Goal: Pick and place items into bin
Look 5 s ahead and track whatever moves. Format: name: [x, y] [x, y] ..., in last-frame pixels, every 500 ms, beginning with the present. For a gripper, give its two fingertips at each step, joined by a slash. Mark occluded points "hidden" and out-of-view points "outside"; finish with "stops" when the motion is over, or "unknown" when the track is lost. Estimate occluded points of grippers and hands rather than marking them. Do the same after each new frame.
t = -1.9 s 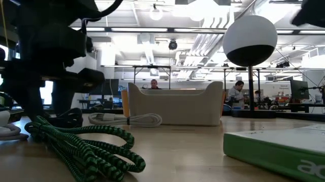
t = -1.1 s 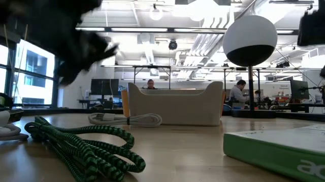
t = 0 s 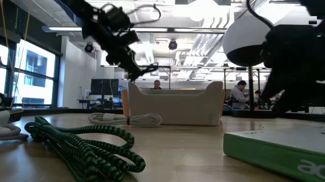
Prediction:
white cable with black tie: [125, 120] [125, 120] [125, 120] [125, 120] [125, 120] [125, 120] [125, 120] [125, 120] [128, 118] [136, 94] [143, 69]
robot's left gripper: [142, 70]/[142, 70] [147, 77]/[146, 78] [156, 60]/[154, 60] [137, 42]/[131, 39] [125, 61]/[119, 59] [122, 86]/[116, 87] [114, 109]/[104, 111] [108, 119]/[102, 121] [103, 118]/[102, 119] [127, 55]/[127, 55] [135, 63]/[135, 63]
robot's right gripper: [261, 100]/[271, 114] [251, 98]/[261, 111] [286, 122]/[289, 127] [279, 114]/[280, 117] [274, 80]/[272, 87] [276, 73]/[274, 80] [274, 73]/[273, 80] [273, 72]/[273, 80] [272, 72]/[272, 79] [273, 73]/[273, 80] [270, 72]/[272, 80]

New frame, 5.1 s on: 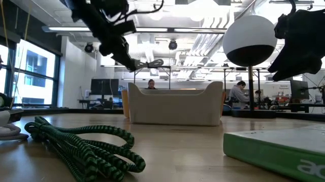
white cable with black tie: [145, 64] [145, 70] [145, 77] [145, 84] hidden hidden hidden hidden hidden hidden hidden
green braided cable: [84, 148] [84, 148] [84, 148] [84, 148] [84, 148] [84, 148] [84, 148] [84, 148] [84, 148] [84, 148] [92, 144]
robot's left gripper: [135, 65]/[135, 65] [136, 70]/[136, 70] [140, 80]/[140, 80] [140, 81]/[140, 81] [144, 80]/[143, 80] [141, 44]/[134, 40] [121, 9]/[101, 2] [110, 31]/[80, 21] [103, 72]/[61, 67] [85, 115]/[36, 115] [66, 133]/[44, 134]
robot's right gripper: [269, 72]/[272, 80] [259, 69]/[266, 78] [249, 66]/[258, 75] [250, 70]/[259, 79] [248, 74]/[256, 82] [252, 74]/[259, 82] [254, 75]/[260, 82] [268, 78]/[267, 86] [277, 69]/[271, 78] [286, 68]/[279, 79] [290, 68]/[281, 78]

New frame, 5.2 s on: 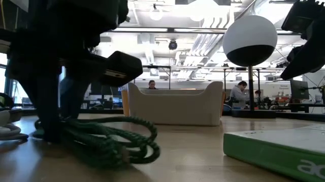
green braided cable: [96, 141] [174, 63] [187, 38] [155, 64] [147, 72] [146, 79] [146, 85] hidden hidden hidden hidden
robot's left gripper: [55, 132]/[52, 132] [134, 78]/[132, 78] [169, 41]/[169, 41] [148, 60]/[148, 60] [141, 68]/[141, 68] [138, 83]/[138, 83] [141, 83]/[142, 83] [141, 83]/[146, 84] [147, 52]/[144, 49] [137, 18]/[122, 12] [71, 47]/[44, 37]
robot's right gripper: [289, 69]/[281, 79] [287, 69]/[279, 78] [291, 71]/[283, 81] [286, 70]/[281, 81] [276, 68]/[275, 78] [279, 70]/[277, 80] [281, 73]/[278, 81] [280, 73]/[278, 82] [279, 73]/[277, 81] [266, 72]/[268, 79] [265, 75]/[267, 81]

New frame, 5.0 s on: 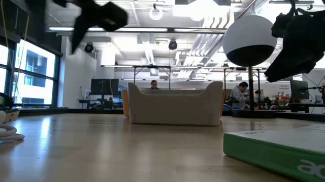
white cable with large plug: [5, 128] [5, 128] [5, 128] [5, 128] [5, 128] [7, 130] [13, 128] [44, 107] [133, 55] [150, 53] [146, 72]
robot's left gripper: [71, 47]/[44, 37] [10, 24]/outside outside outside outside outside outside [60, 109]/[60, 109] [142, 42]/[143, 42] [152, 42]/[152, 42] [148, 69]/[148, 69]
robot's right gripper: [265, 75]/[267, 81] [269, 77]/[268, 82] [281, 81]/[277, 87] [297, 84]/[281, 87] [304, 79]/[283, 83] [301, 75]/[282, 81] [294, 69]/[277, 76] [296, 66]/[277, 74] [299, 67]/[279, 74] [291, 63]/[275, 73] [252, 45]/[254, 60]

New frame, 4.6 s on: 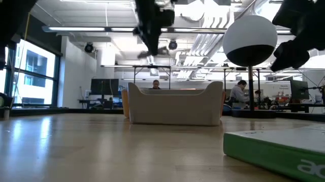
white cable with large plug: [154, 53] [146, 74] [149, 85] hidden hidden hidden hidden hidden hidden hidden hidden
green and white Acer box: [320, 129] [320, 129] [320, 129] [320, 129] [320, 129] [320, 129] [320, 129] [320, 129] [320, 129] [309, 128] [294, 128]
robot's left gripper: [154, 50]/[154, 50] [148, 72]/[148, 72] [148, 83]/[149, 83] [152, 82]/[157, 81] [176, 54]/[177, 51] [193, 17]/[186, 8] outside outside [201, 16]/[203, 10] [192, 21]/[195, 16] [176, 28]/[177, 24]
robot's right gripper: [282, 60]/[271, 71] [249, 43]/[252, 57] [245, 47]/[248, 60] [252, 49]/[251, 62] [266, 61]/[263, 73] [285, 72]/[277, 82] [317, 70]/[294, 82] outside outside outside [324, 140]/[299, 144]

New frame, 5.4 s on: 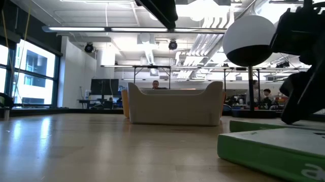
robot's left gripper: [172, 22]/[173, 16] [174, 18]/[175, 11] [199, 7]/outside [237, 48]/[251, 39] [227, 85]/[243, 83] [222, 106]/[236, 109] [230, 105]/[245, 106] [239, 111]/[254, 111] [239, 115]/[254, 116] stops
robot's right gripper: [294, 121]/[280, 129] [289, 75]/[281, 87] [292, 92]/[293, 100] [311, 100]/[299, 103] outside [313, 98]/[317, 113] [307, 110]/[320, 130] [297, 110]/[310, 129] [292, 107]/[305, 127] [284, 104]/[297, 124] [276, 114]/[288, 132]

